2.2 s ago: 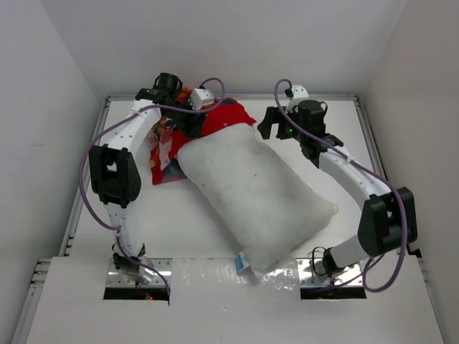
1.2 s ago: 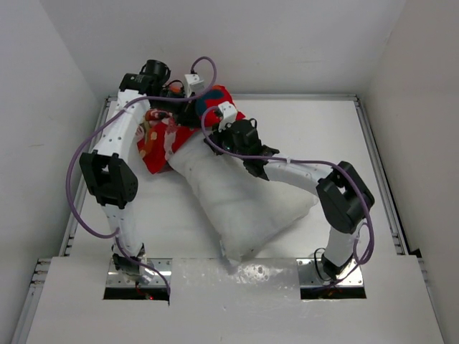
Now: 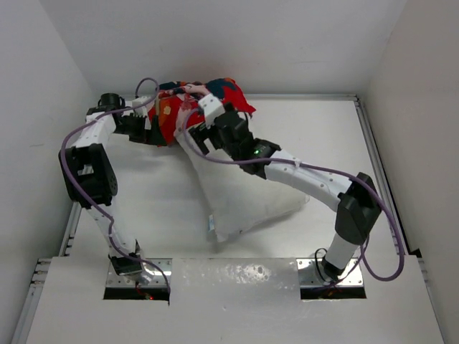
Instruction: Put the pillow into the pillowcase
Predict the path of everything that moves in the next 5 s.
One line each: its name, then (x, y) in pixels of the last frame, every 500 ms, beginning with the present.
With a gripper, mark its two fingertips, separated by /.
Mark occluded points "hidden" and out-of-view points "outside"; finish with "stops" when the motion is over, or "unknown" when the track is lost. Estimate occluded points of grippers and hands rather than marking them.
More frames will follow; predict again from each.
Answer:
white pillow: (231, 166) (231, 163) (221, 147) (214, 141) (215, 156) (217, 161) (213, 177) (203, 203) (204, 199) (212, 177) (231, 166)
red patterned pillowcase: (199, 107) (201, 105) (181, 110) (156, 126) (151, 142) (151, 142) (152, 144) (161, 143) (164, 141) (176, 126) (198, 113)
robot's left gripper: (151, 141)/(166, 144) (167, 137)/(169, 137) (176, 137)/(176, 137) (190, 129)/(190, 130) (163, 103)/(170, 118) (183, 102)/(197, 111) (198, 115)/(199, 115) (205, 115)/(205, 115) (205, 117)/(206, 118) (213, 119)/(213, 120) (218, 124)/(219, 142)
robot's right gripper: (199, 136)/(222, 118) (196, 164)/(208, 150) (200, 116)/(200, 116) (199, 112)/(200, 111) (196, 140)/(207, 131) (208, 116)/(225, 111) (206, 148)/(208, 147) (218, 136)/(237, 132) (207, 177)/(208, 177) (205, 120)/(206, 120) (239, 116)/(262, 121)

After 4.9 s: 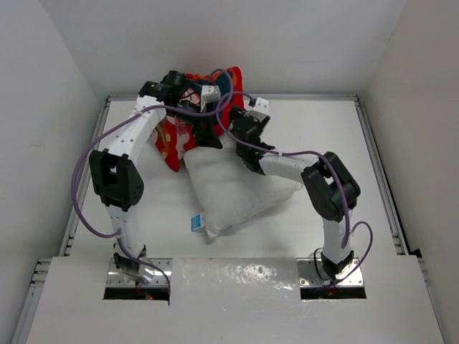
white pillow: (229, 168) (234, 160) (234, 158) (230, 149) (225, 134) (220, 136) (222, 149) (227, 153) (225, 156) (224, 162) (295, 95)
red patterned pillowcase: (196, 115) (203, 108) (205, 107) (203, 103) (197, 98) (188, 99) (178, 115) (177, 121) (181, 122) (182, 123) (222, 90)
robot's left gripper: (223, 129)/(222, 146) (165, 135)/(168, 137) (173, 154)/(187, 157) (188, 148)/(189, 148) (191, 124)/(191, 125) (186, 131)/(186, 133) (182, 93)/(187, 98) (208, 102)/(221, 112) (195, 99)/(208, 108) (180, 95)/(194, 102) (150, 77)/(167, 85)
robot's right gripper: (233, 113)/(252, 119) (246, 129)/(257, 125) (197, 179)/(216, 161) (209, 146)/(209, 145) (202, 96)/(203, 96) (200, 121)/(215, 118) (213, 139)/(218, 135) (243, 100)/(263, 103) (220, 113)/(235, 121) (225, 122)/(226, 123) (291, 54)/(292, 54)

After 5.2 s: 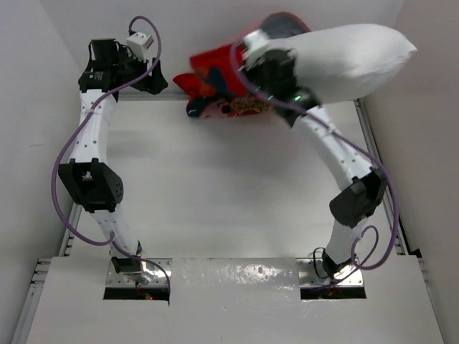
white pillow: (326, 64) (263, 177) (262, 180) (262, 181) (241, 175) (224, 167) (224, 162) (224, 161) (226, 152) (220, 135) (216, 128)
red patterned pillowcase: (240, 75) (198, 116) (197, 134) (199, 135) (201, 118) (208, 103) (215, 101) (214, 102) (216, 100) (202, 92) (181, 92)
robot's left gripper: (149, 76)/(166, 83) (145, 93)/(162, 102) (193, 121)/(203, 133) (196, 138)/(196, 139) (214, 119)/(214, 120) (211, 112)/(211, 114) (165, 117)/(169, 120) (162, 125)/(177, 127) (179, 128)/(179, 128) (177, 114)/(178, 115) (176, 111)/(176, 112)
robot's right gripper: (242, 79)/(243, 78) (165, 204)/(177, 181) (209, 141)/(232, 130) (223, 164)/(239, 154) (212, 140)/(213, 140) (215, 103)/(216, 103) (220, 114)/(232, 111) (171, 145)/(195, 131) (207, 149)/(208, 149) (204, 99)/(205, 99) (211, 92)/(212, 92)

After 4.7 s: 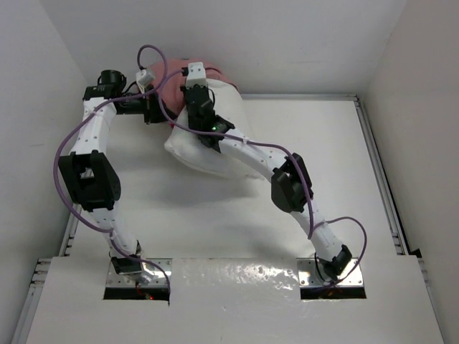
white pillow: (213, 126) (217, 129) (213, 139) (211, 144) (208, 145) (204, 155) (204, 164) (223, 179) (227, 183) (225, 181) (226, 175)
red patterned pillowcase: (189, 87) (175, 96) (165, 115) (158, 117) (156, 115) (170, 110) (190, 108) (196, 127) (198, 132) (196, 130) (200, 127)
robot's left gripper: (178, 116)/(179, 117) (175, 123)/(176, 126) (165, 87)/(173, 95) (208, 100)/(218, 109) (198, 99)/(202, 102) (217, 100)/(217, 101) (222, 115)/(222, 116) (217, 136)/(217, 137) (224, 144)/(226, 150) (224, 134)/(225, 135) (244, 125)/(245, 127)
robot's right gripper: (199, 83)/(200, 83) (196, 108)/(210, 104) (206, 115)/(212, 110) (226, 122)/(245, 117) (220, 124)/(234, 122) (213, 132)/(213, 132) (220, 133)/(221, 133) (243, 158)/(244, 158) (243, 159)/(244, 159) (241, 160)/(242, 159) (222, 126)/(223, 126)

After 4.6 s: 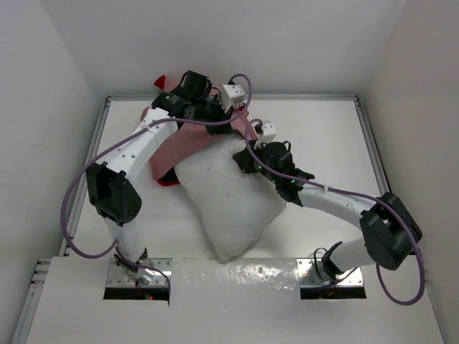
white pillow: (224, 181) (227, 173) (229, 172) (230, 171) (227, 166) (216, 153) (205, 141) (190, 140) (182, 142) (179, 142) (175, 152)
red patterned pillowcase: (196, 129) (201, 126) (204, 125) (206, 124) (207, 121) (202, 116) (186, 117) (149, 133) (136, 134) (133, 132) (134, 130)
robot's left gripper: (233, 131)/(233, 132) (241, 132)/(241, 134) (204, 132)/(210, 149) (159, 156)/(174, 156) (183, 165)/(183, 165) (181, 163)/(181, 163) (168, 143)/(168, 144) (146, 154)/(156, 161) (182, 102)/(196, 115) (191, 104)/(199, 109) (191, 95)/(193, 95)
robot's right gripper: (234, 155)/(234, 155) (238, 130)/(239, 130) (244, 148)/(271, 146) (225, 189)/(246, 170) (218, 187)/(219, 186) (189, 146)/(189, 145) (188, 126)/(189, 126) (168, 161)/(186, 142) (203, 96)/(222, 86) (208, 121)/(220, 119) (206, 140)/(206, 140)

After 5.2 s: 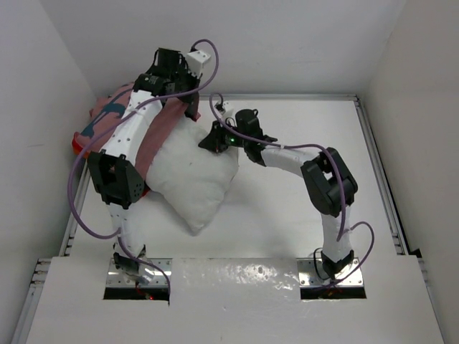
white pillow: (174, 156) (185, 153) (195, 157) (200, 162) (200, 163) (200, 163) (200, 163) (200, 165) (197, 165) (171, 67) (176, 22)
red patterned pillowcase: (134, 129) (153, 126) (176, 121) (185, 120) (188, 121) (188, 121) (188, 121) (189, 121) (198, 119) (220, 80) (208, 69)
robot's left gripper: (198, 95)/(199, 96) (234, 114)/(234, 115) (244, 138)/(244, 144) (226, 162)/(227, 178) (207, 160)/(210, 177) (136, 136)/(152, 144) (141, 163)/(156, 164) (157, 175)/(158, 175) (162, 147)/(162, 147) (122, 25)/(123, 25) outside
robot's right gripper: (199, 145)/(199, 144) (204, 120)/(204, 120) (230, 145)/(242, 148) (226, 181)/(244, 169) (263, 150)/(273, 147) (242, 149)/(254, 147) (238, 156)/(247, 154) (237, 156)/(238, 156) (242, 146)/(242, 146) (254, 54)/(254, 54) (289, 33)/(290, 34)

